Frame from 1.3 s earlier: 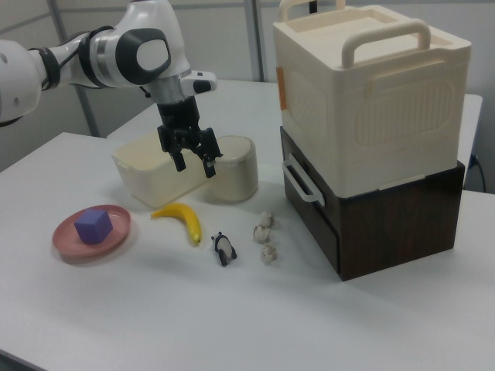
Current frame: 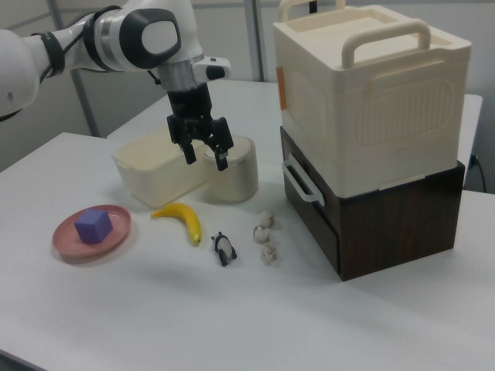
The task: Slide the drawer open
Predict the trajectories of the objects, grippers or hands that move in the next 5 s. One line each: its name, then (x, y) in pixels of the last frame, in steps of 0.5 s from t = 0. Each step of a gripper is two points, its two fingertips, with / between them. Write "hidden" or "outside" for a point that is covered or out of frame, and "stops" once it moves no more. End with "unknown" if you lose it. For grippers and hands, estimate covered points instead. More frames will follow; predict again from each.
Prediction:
gripper: (223, 168)/(194, 163) (214, 169)/(185, 164) (209, 178)/(180, 173) (207, 183)/(178, 177) (220, 183)/(191, 177) (243, 173)/(207, 174) (284, 166)/(247, 172) (297, 177)/(260, 187) (304, 181)/(270, 192) (299, 185)/(276, 194) (295, 192)/(277, 200)

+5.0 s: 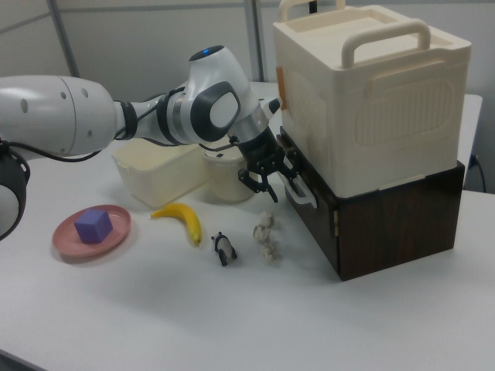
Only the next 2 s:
wooden drawer with white handle: (306, 185) (299, 190) (293, 193) (289, 194) (288, 195)
gripper: (295, 191)/(277, 200) (276, 196)/(258, 205) (252, 200)/(233, 208) (219, 187)/(192, 193) (192, 171)/(162, 162)

